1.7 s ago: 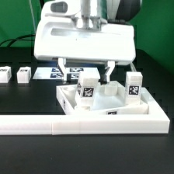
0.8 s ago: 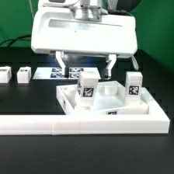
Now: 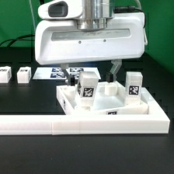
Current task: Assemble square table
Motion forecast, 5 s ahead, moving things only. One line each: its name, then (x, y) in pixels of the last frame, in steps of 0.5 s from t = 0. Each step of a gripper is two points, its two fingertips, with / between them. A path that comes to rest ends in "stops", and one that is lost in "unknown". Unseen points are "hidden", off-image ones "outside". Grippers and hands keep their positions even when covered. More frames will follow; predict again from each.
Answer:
gripper: (74, 85)/(107, 82) (71, 86)/(102, 82) (77, 85)/(92, 83) (77, 85)/(92, 84) (76, 84)/(90, 85) (78, 82)/(88, 86) (80, 82)/(87, 87) (73, 81)/(96, 88) (70, 82)/(101, 87) (68, 83)/(102, 84) (68, 84)/(102, 83)

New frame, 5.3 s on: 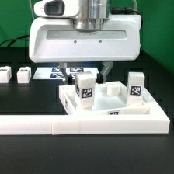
white square tabletop: (103, 101) (102, 102) (105, 102) (108, 102) (110, 103) stops
white table leg: (135, 89) (134, 90) (136, 92) (139, 92) stops
gripper: (70, 84)/(99, 83) (75, 84)/(90, 84) (77, 83)/(92, 84) (78, 82)/(89, 85) (80, 82)/(88, 85) (74, 81)/(98, 87) (71, 82)/(103, 85) (67, 82)/(101, 83) (69, 83)/(99, 82) (77, 83)/(92, 83) (78, 83)/(91, 85)

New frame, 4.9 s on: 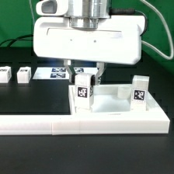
gripper: (78, 83)/(91, 84) (78, 82)/(88, 85) (80, 82)/(85, 86) (75, 81)/(94, 88) (70, 83)/(100, 87) (69, 83)/(104, 85) (67, 83)/(101, 83) (74, 84)/(94, 84) (75, 84)/(91, 85) (76, 84)/(89, 86) (77, 83)/(84, 86)

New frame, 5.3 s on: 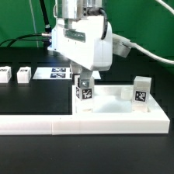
white square tabletop: (112, 103) (112, 103) (112, 103) (112, 103) (111, 103) (109, 103) (107, 102) (107, 102) (110, 103) (112, 103) (112, 103)
white table leg: (141, 94) (141, 94) (141, 94) (141, 94) (140, 94) (138, 93) (136, 93) (138, 92) (140, 93) (141, 94) (141, 94)
gripper: (77, 83)/(82, 87) (74, 82)/(88, 89) (71, 83)/(97, 88) (71, 84)/(103, 87) (70, 86)/(104, 87) (73, 86)/(93, 86) (75, 86)/(90, 87) (75, 86)/(89, 88) (78, 85)/(85, 88) (82, 85)/(83, 88) (83, 84)/(84, 89)

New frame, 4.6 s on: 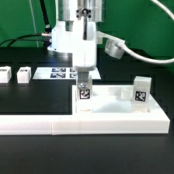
gripper: (82, 85)/(83, 88) (83, 84)/(86, 90) (78, 84)/(99, 89) (72, 85)/(103, 88) (69, 86)/(102, 87) (72, 86)/(95, 87) (76, 86)/(91, 87) (79, 86)/(91, 88) (84, 85)/(89, 88) (87, 85)/(86, 88) (89, 84)/(90, 91)

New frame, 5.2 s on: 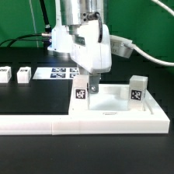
gripper: (84, 85)/(92, 91) (75, 85)/(96, 91) (70, 86)/(99, 89) (65, 87)/(97, 88) (74, 87)/(88, 88) (76, 87)/(89, 88) (79, 86)/(86, 89) (84, 86)/(83, 89) (82, 86)/(78, 90) (79, 84)/(85, 92) (71, 81)/(94, 86)

